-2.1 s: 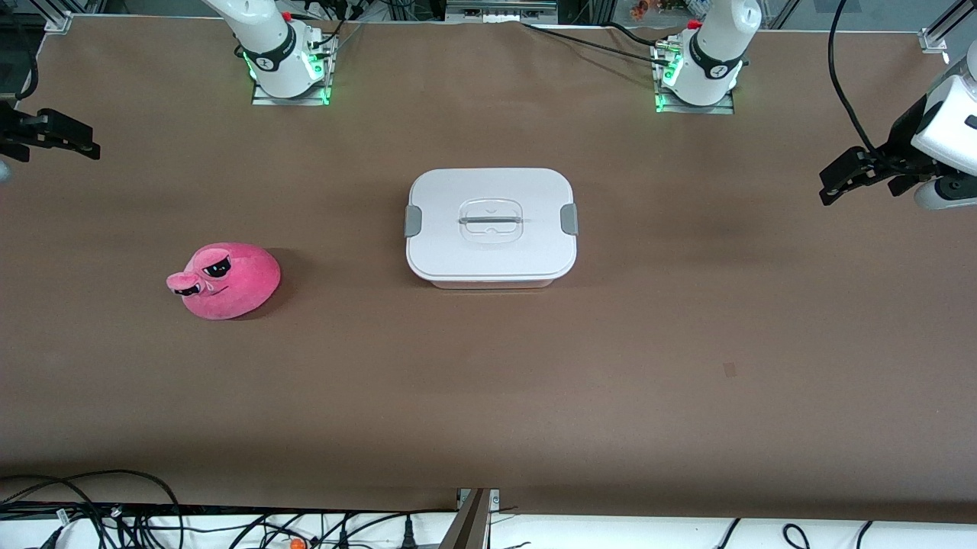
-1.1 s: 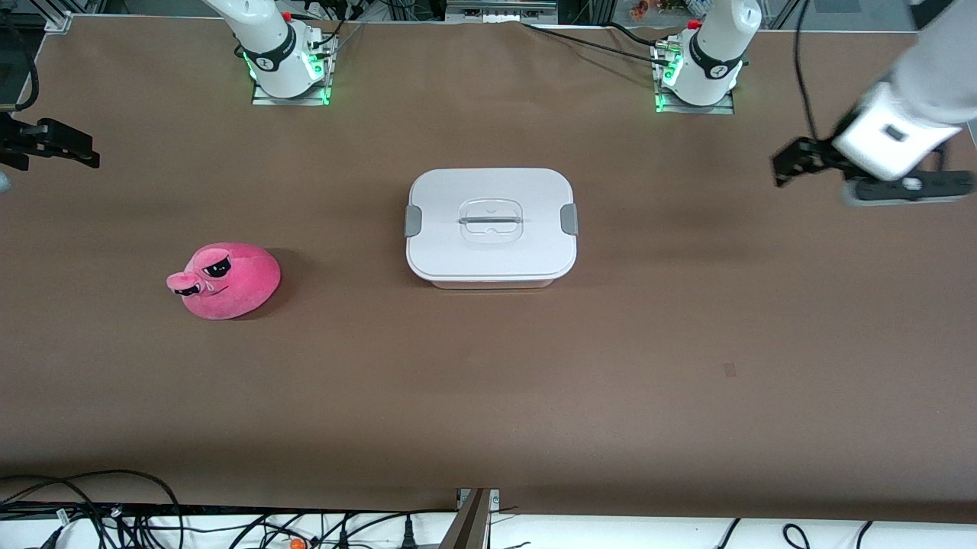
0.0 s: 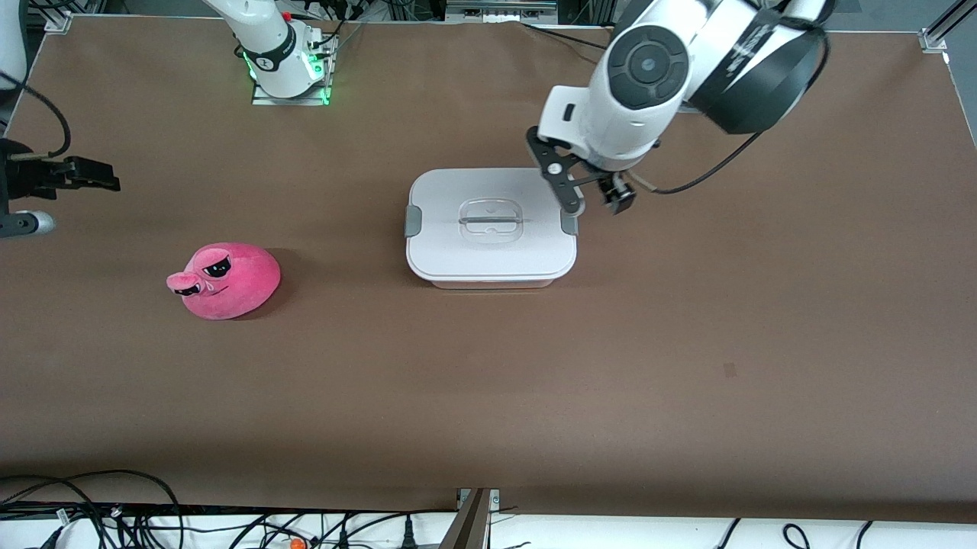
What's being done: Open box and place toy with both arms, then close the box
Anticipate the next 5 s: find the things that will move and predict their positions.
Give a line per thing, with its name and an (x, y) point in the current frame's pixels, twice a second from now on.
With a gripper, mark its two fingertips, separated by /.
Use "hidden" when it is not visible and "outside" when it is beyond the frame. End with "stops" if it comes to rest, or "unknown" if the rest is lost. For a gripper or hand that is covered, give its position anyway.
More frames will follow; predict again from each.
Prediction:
pink plush toy: (226, 281) (226, 281) (226, 281) (226, 281) (227, 281) (233, 285) (239, 288) (246, 294) (280, 269) (335, 230) (370, 212)
white lid with grey clips: (490, 224) (490, 224) (490, 224) (490, 224) (490, 224) (502, 213) (537, 200) (662, 232) (735, 266) (763, 292) (772, 301)
robot's left gripper: (579, 152)/(605, 200) (499, 174)/(512, 221) (488, 198)/(496, 238) (488, 213)/(489, 222) (488, 216)/(488, 219) (486, 209)/(486, 212) (524, 186)/(525, 189) (661, 222)/(661, 226) (747, 261)/(747, 265) (773, 296)/(772, 299) (777, 299)/(777, 302)
robot's right gripper: (57, 193)/(116, 186) (92, 240)/(142, 228) (141, 268)/(185, 254) (167, 264)/(207, 247) (171, 274)/(210, 255) (184, 288)/(223, 268) (207, 293)/(226, 282) (222, 293)/(227, 290) (254, 273)/(258, 270) (320, 227)/(324, 223) (372, 201)/(375, 197)

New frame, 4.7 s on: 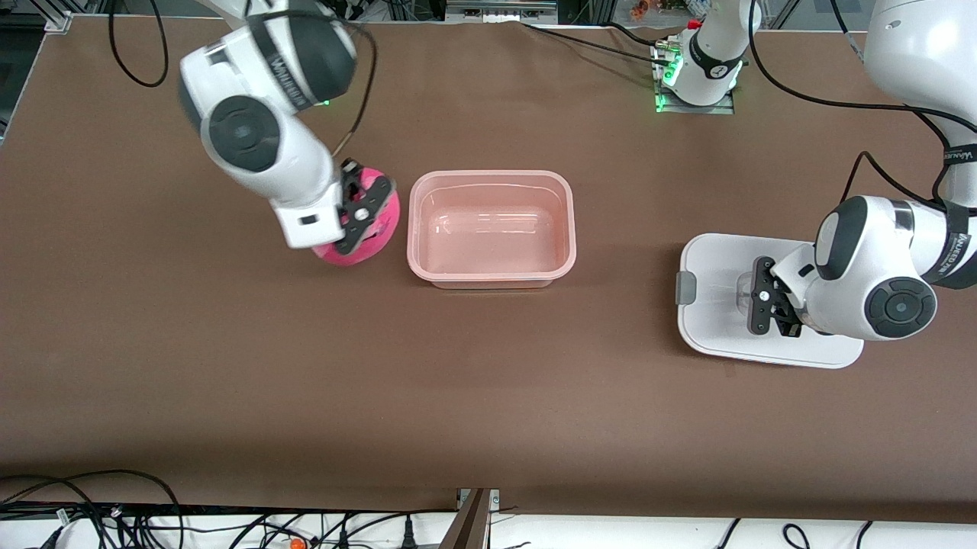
pink plush toy: (356, 217) (377, 210) (393, 211) (448, 225) (468, 234) (467, 236) (467, 236) hidden hidden hidden hidden
white lid with grey clips: (769, 300) (772, 302) (772, 302) (772, 302) (758, 299) (672, 264) (558, 229) (516, 223) (504, 226) stops
robot's left gripper: (775, 297)/(774, 301) (777, 299)/(777, 303) (777, 299)/(776, 303) (776, 300)/(776, 303) (770, 299)/(770, 303) (674, 260)/(674, 264) (553, 217)/(552, 220) (496, 210)/(496, 214) (500, 219)/(500, 223) (496, 216)/(496, 219) (490, 212)/(491, 215)
robot's right gripper: (345, 212)/(348, 208) (382, 200)/(385, 196) (411, 205)/(414, 202) (438, 197)/(457, 179) (410, 183)/(451, 149) (254, 228)/(311, 207) (129, 223)/(186, 210) (60, 187)/(126, 177) (30, 148)/(97, 142) (38, 137)/(104, 133) (41, 137)/(106, 135)

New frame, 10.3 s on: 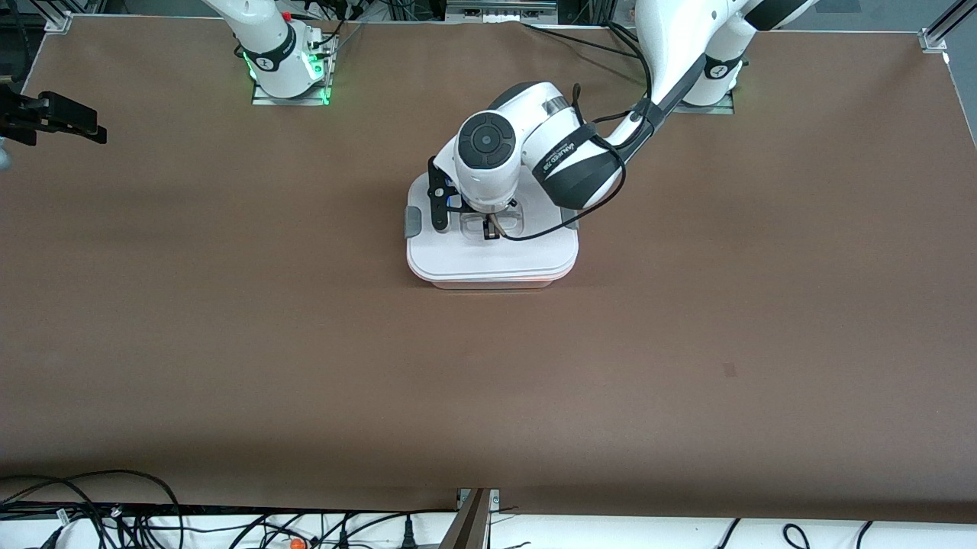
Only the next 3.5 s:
robot's left gripper: (489, 215)/(489, 219) (489, 216)/(489, 219) (488, 215)/(489, 219) (489, 216)/(490, 223) (486, 200)/(488, 237) (537, 187)/(560, 231) (629, 215)/(676, 250) (783, 206)/(849, 222)

